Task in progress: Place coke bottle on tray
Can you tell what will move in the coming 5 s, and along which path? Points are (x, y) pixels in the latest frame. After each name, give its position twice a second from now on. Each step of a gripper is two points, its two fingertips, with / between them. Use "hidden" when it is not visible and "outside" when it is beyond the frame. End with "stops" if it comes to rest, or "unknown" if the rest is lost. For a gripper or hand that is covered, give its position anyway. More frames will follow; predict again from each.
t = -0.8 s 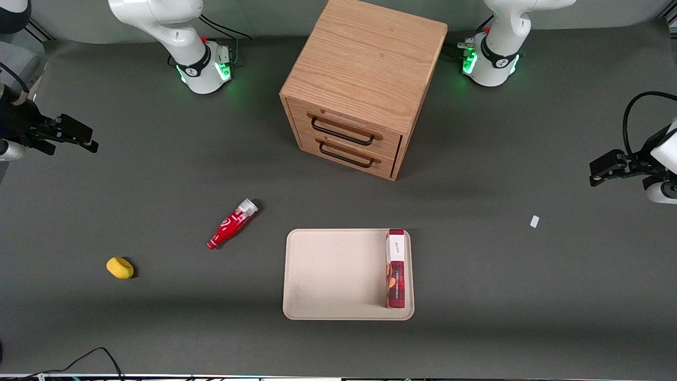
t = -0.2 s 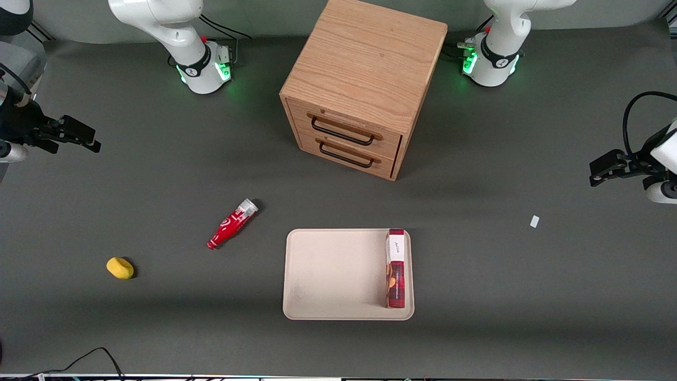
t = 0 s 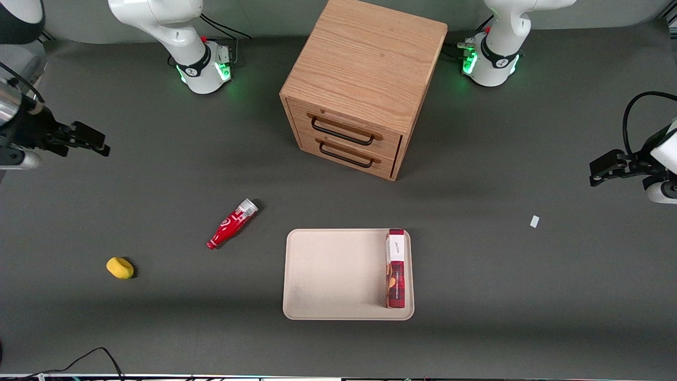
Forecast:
red coke bottle: (234, 223) (234, 223) (234, 223) (234, 223) (234, 223) (234, 224) (235, 225) (225, 230) (247, 248) (274, 266) (295, 274)
gripper: (70, 153)/(108, 153) (138, 185)/(171, 195) (185, 200)/(209, 219) (207, 211)/(227, 230) (222, 215)/(238, 234) (228, 218)/(241, 233) (231, 221)/(240, 232) (220, 226)/(232, 237) (215, 239)/(234, 246) (271, 272)/(291, 271) (291, 274)/(308, 274)

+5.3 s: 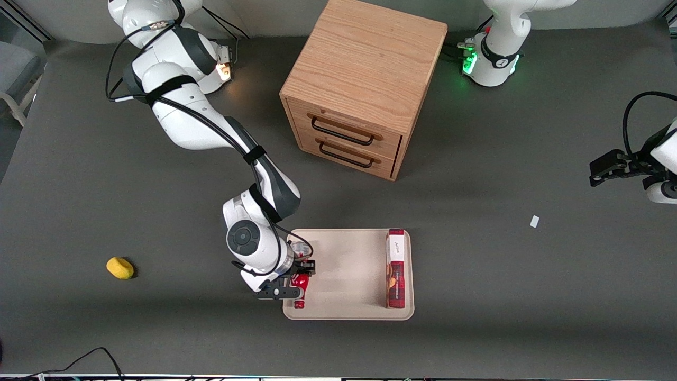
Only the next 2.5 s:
red coke bottle: (300, 273) (303, 272) (312, 272) (322, 271) (335, 270) (347, 270)
gripper: (294, 274)/(310, 274) (288, 275)/(316, 274) (283, 282)/(311, 282) (203, 276)/(236, 278) (131, 228)/(167, 230) (93, 174)/(131, 176)

